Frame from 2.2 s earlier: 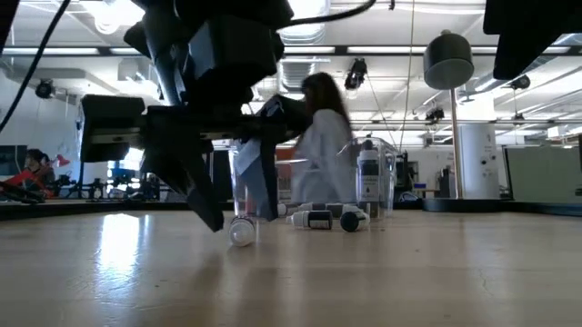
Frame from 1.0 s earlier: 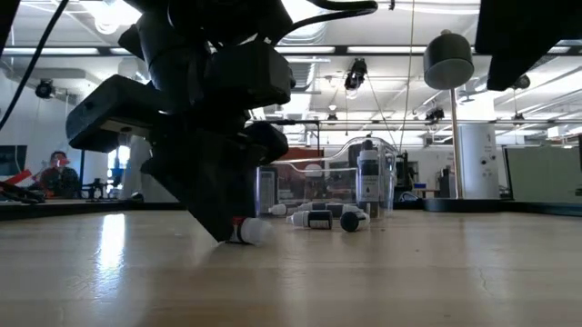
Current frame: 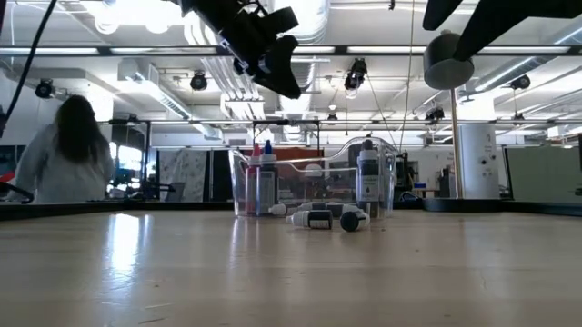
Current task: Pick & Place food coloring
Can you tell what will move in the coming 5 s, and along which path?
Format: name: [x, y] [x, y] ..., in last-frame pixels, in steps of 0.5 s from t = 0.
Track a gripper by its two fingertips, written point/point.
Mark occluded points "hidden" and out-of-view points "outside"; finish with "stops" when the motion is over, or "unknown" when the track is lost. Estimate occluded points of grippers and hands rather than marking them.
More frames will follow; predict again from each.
small bottle with black cap: [355, 221] [355, 221] [355, 221] [355, 221] [355, 221] [375, 222] [387, 195] [329, 76] hidden hidden hidden
robot's left gripper: [295, 92]/[299, 92] [240, 36]/[240, 27] [167, 3]/outside outside outside [134, 7]/outside [134, 10]/outside [136, 16]/outside [139, 35]/[134, 15] [225, 109]/[213, 104] [316, 183]/[313, 183]
robot's right gripper: [429, 31]/[455, 58] [398, 83]/[433, 102] [352, 142]/[391, 158] [338, 193]/[380, 208] [340, 221]/[383, 232] [371, 229]/[397, 233] [378, 203]/[390, 206] [325, 75]/[335, 80] [304, 55]/[328, 62] [415, 38]/[446, 45] [467, 74]/[498, 75]

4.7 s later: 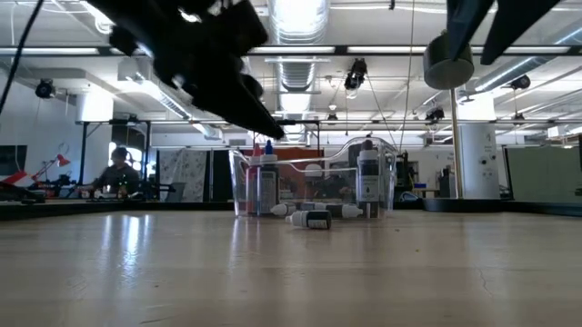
small dark bottle with white cap: [310, 220] [310, 220] [306, 219] [302, 219] [300, 218] [300, 218] [300, 218] [300, 218] [312, 134] [316, 124] [315, 177]
robot's left gripper: [275, 131]/[269, 128] [327, 209]/[326, 212] [306, 229]/[304, 233] [291, 234]/[291, 236] [293, 159]/[293, 159] [292, 162]/[292, 163] [288, 208]/[286, 212] [295, 223]/[293, 228] [292, 204]/[292, 204] [315, 111]/[317, 112] [287, 41]/[291, 36]
robot's right gripper: [448, 57]/[479, 61] [473, 80]/[503, 80] [480, 86]/[509, 86] [478, 87]/[508, 88] [473, 85]/[503, 87] [470, 85]/[500, 87] [471, 88]/[501, 90] [473, 90]/[503, 91] [474, 91]/[504, 92] [473, 91]/[503, 93] [462, 82]/[487, 84]

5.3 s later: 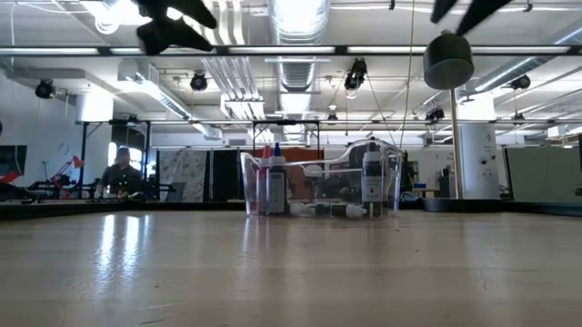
robot's left gripper: [215, 43]/[220, 29] [158, 25]/outside [124, 39]/[112, 13] [125, 49]/[105, 23] [131, 62]/[114, 38] [131, 64]/[113, 40] [131, 68]/[114, 44] stops
robot's right gripper: [440, 29]/[463, 40] outside/[443, 23] outside/[441, 35] outside/[456, 14] outside/[456, 17] outside/[458, 14] outside/[460, 9] outside/[462, 10] outside/[508, 0] [508, 33]/[474, 56] [507, 49]/[473, 70]

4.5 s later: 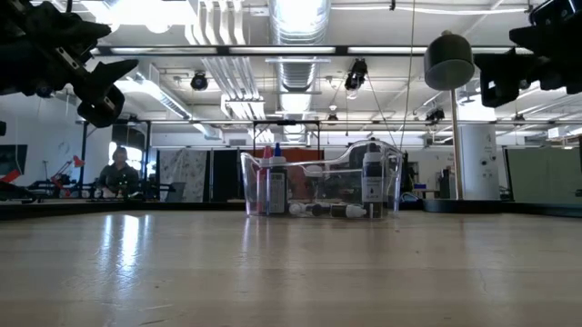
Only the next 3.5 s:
robot's right gripper: [508, 33]/[474, 56] [507, 49]/[473, 70] stops

